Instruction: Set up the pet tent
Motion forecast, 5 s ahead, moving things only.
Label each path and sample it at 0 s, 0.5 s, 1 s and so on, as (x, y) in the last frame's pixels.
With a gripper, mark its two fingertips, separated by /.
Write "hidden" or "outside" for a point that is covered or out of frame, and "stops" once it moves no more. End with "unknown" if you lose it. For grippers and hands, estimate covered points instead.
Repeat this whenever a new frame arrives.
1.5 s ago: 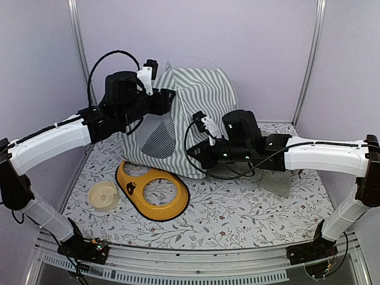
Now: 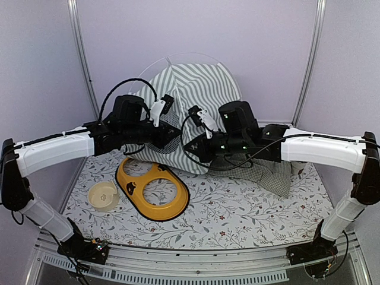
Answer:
striped pet tent: (186, 119) (184, 116) (181, 114) (181, 114) (181, 114) (184, 116) (187, 118) (189, 121) (191, 123) (191, 128) (190, 133)
robot's left gripper: (178, 132)/(179, 132) (177, 126)/(177, 126) (176, 125)/(176, 125) (176, 125)/(176, 125) (177, 126)/(177, 126) (177, 126)/(177, 126) (177, 129)/(177, 129) (179, 131)/(179, 131) (175, 133)/(175, 133) (151, 100)/(159, 100) (169, 67)/(183, 74)
robot's right gripper: (186, 147)/(187, 147) (187, 151)/(196, 146) (197, 144)/(211, 139) (200, 132)/(210, 129) (197, 139)/(203, 136) (199, 135)/(200, 134) (203, 154)/(203, 154) (205, 156)/(205, 156) (199, 160)/(199, 160) (208, 170)/(208, 170) (207, 170)/(207, 170)

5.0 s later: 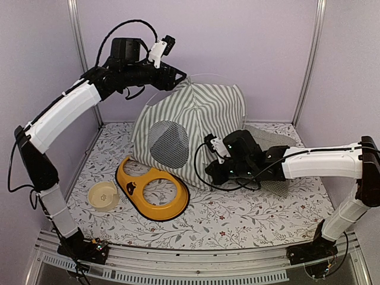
striped pet tent: (190, 133) (191, 134) (192, 132) (192, 137) (191, 141) (191, 141) (192, 141) (192, 139) (188, 132) (190, 135) (195, 127)
yellow double bowl holder: (153, 188) (153, 188) (153, 188) (153, 188) (153, 188) (153, 188) (155, 191) (158, 195) stops
robot's left gripper: (171, 69)/(184, 76) (181, 68)/(187, 72) (173, 67)/(181, 72) (136, 90)/(149, 98) (142, 113)/(152, 122) (144, 115)/(153, 124) (158, 127)/(160, 129) (155, 118)/(155, 118) (141, 108)/(142, 108) (146, 110)/(146, 110) (154, 107)/(159, 110)
robot's right gripper: (207, 170)/(207, 170) (207, 169)/(207, 169) (215, 162)/(215, 162) (211, 158)/(222, 153) (209, 145)/(228, 137) (211, 137)/(233, 129) (211, 122)/(233, 115) (212, 106)/(235, 99) (215, 74)/(240, 71) (197, 93)/(219, 87) (213, 110)/(213, 110)

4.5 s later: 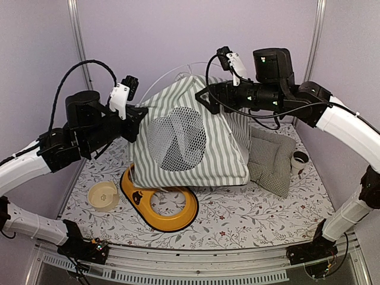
striped pet tent: (190, 135) (196, 126) (195, 100) (202, 120) (195, 126) (193, 131) (199, 134) (205, 121) (200, 83) (205, 77) (218, 75)
robot's left gripper: (146, 110)/(146, 110) (153, 106)/(160, 110) (137, 76)/(152, 86) (123, 70)/(135, 81) (123, 60)/(135, 69) (131, 61)/(137, 74) (144, 81)/(144, 81) (146, 83)/(146, 83) (154, 66)/(154, 66) (176, 68)/(176, 68) (190, 73)/(190, 73)
robot's right gripper: (197, 96)/(219, 90) (214, 108)/(215, 108) (223, 86)/(223, 86) (226, 104)/(226, 103) (222, 113)/(222, 112) (224, 116)/(224, 115) (228, 115)/(230, 110) (232, 98)/(254, 81) (249, 64)/(277, 58) (229, 79)/(252, 73) (188, 145)/(205, 136)

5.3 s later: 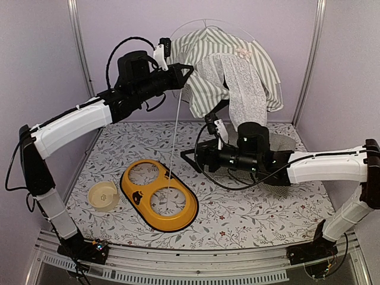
striped pet tent: (226, 74) (229, 71) (232, 68) (235, 64) (236, 82) (234, 107) (229, 107) (228, 108) (227, 109) (224, 116) (222, 115)
robot's left gripper: (192, 69)/(192, 69) (197, 69)/(197, 69) (199, 62)/(199, 62) (200, 58)/(200, 58) (193, 67)/(201, 66) (176, 94)/(184, 94) (199, 121)/(207, 124) (207, 115)/(216, 118) (208, 132)/(208, 132) (208, 163)/(208, 163) (206, 167)/(206, 167)
robot's right gripper: (181, 155)/(197, 147) (177, 173)/(189, 167) (175, 187)/(182, 184) (179, 188)/(181, 187) (183, 185)/(184, 185) (188, 186)/(189, 186) (189, 188)/(189, 188) (189, 188)/(189, 188) (197, 184)/(197, 184) (201, 178)/(201, 178) (204, 164)/(204, 164)

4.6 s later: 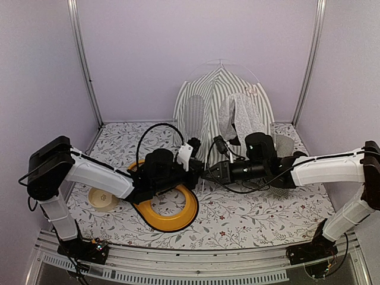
striped pet tent: (224, 116) (222, 114) (220, 111) (216, 111) (212, 113) (212, 112) (213, 112) (211, 111) (208, 110) (210, 101) (210, 97)
robot's left gripper: (207, 166)/(207, 166) (205, 165)/(205, 165) (202, 175)/(205, 176) (193, 168)/(199, 172) (194, 161)/(203, 166) (197, 157)/(204, 161) (199, 156)/(205, 159) (202, 156)/(202, 156) (194, 163)/(194, 163) (191, 165)/(191, 165) (191, 187)/(191, 187)
robot's right gripper: (202, 174)/(203, 174) (203, 161)/(203, 161) (198, 173)/(198, 173) (194, 190)/(194, 189) (191, 185)/(191, 185) (191, 183)/(191, 183) (191, 181)/(191, 181) (194, 178)/(194, 178) (193, 157)/(193, 157) (192, 147)/(192, 147) (199, 110)/(200, 110)

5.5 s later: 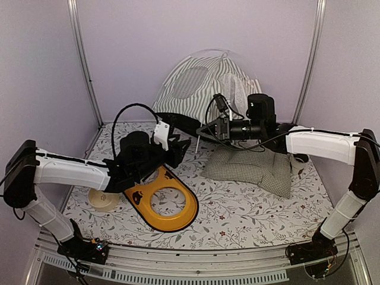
striped pet tent: (209, 99) (209, 100) (209, 101) (208, 101) (202, 104) (196, 107) (195, 112) (199, 118) (203, 120) stops
robot's left gripper: (180, 137)/(190, 142) (192, 126)/(206, 136) (197, 122)/(212, 133) (203, 122)/(205, 123) (194, 132)/(194, 132) (188, 151)/(188, 152) (186, 159)/(186, 159) (188, 167)/(189, 167) (193, 174)/(193, 174) stops
robot's right gripper: (198, 132)/(198, 132) (198, 137)/(198, 137) (198, 138)/(198, 138) (199, 137)/(199, 137) (198, 132)/(198, 132) (191, 134)/(192, 134) (185, 140)/(185, 140) (184, 148)/(184, 148) (183, 145)/(183, 145) (185, 142)/(185, 142) (183, 139)/(183, 139)

